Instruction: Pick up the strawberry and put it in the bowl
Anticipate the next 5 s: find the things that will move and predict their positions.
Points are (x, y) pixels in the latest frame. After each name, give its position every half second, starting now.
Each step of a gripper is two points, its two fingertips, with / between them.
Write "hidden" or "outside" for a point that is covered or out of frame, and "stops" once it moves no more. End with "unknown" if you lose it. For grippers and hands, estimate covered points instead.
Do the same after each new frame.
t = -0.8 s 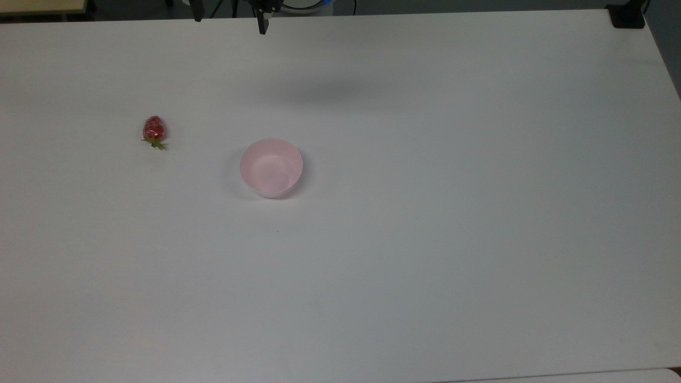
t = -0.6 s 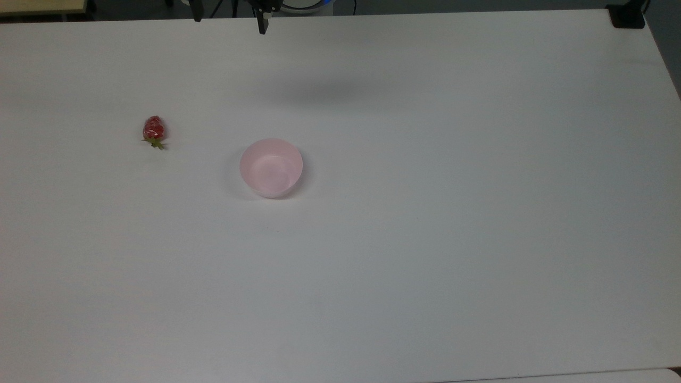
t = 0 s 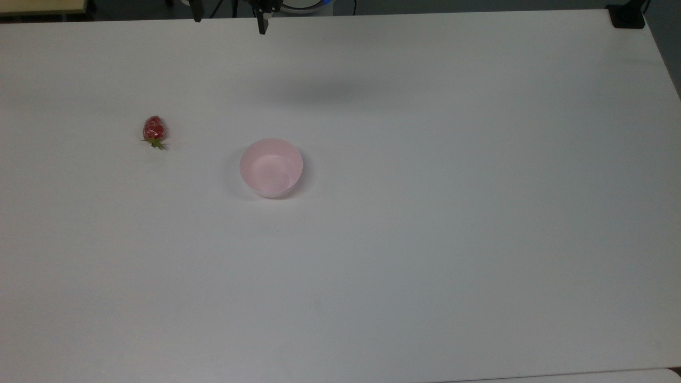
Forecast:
red strawberry: (154, 131) (154, 131) (154, 131) (154, 131) (154, 131) (154, 131) (154, 131) (151, 133) (149, 135) (173, 142) (237, 157)
black robot gripper: (198, 20)/(263, 33) (196, 20)/(261, 33) (183, 22)/(249, 30) (145, 35)/(209, 41) (117, 63)/(175, 70) (115, 101)/(168, 108) (128, 122)/(171, 127) (137, 127)/(164, 131) (139, 130)/(161, 134) (163, 138)/(187, 141) (226, 153)/(250, 155)

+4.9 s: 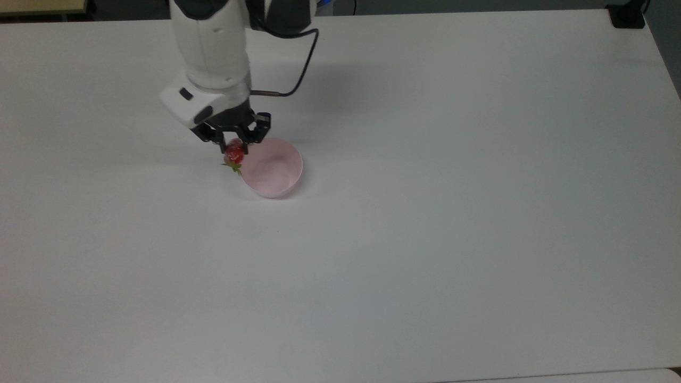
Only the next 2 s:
red strawberry: (234, 156) (258, 165) (262, 169) stops
black robot gripper: (223, 152)/(247, 154) (245, 159)/(271, 162) (231, 127)/(273, 133) (215, 91)/(274, 102) (199, 16)/(260, 30)

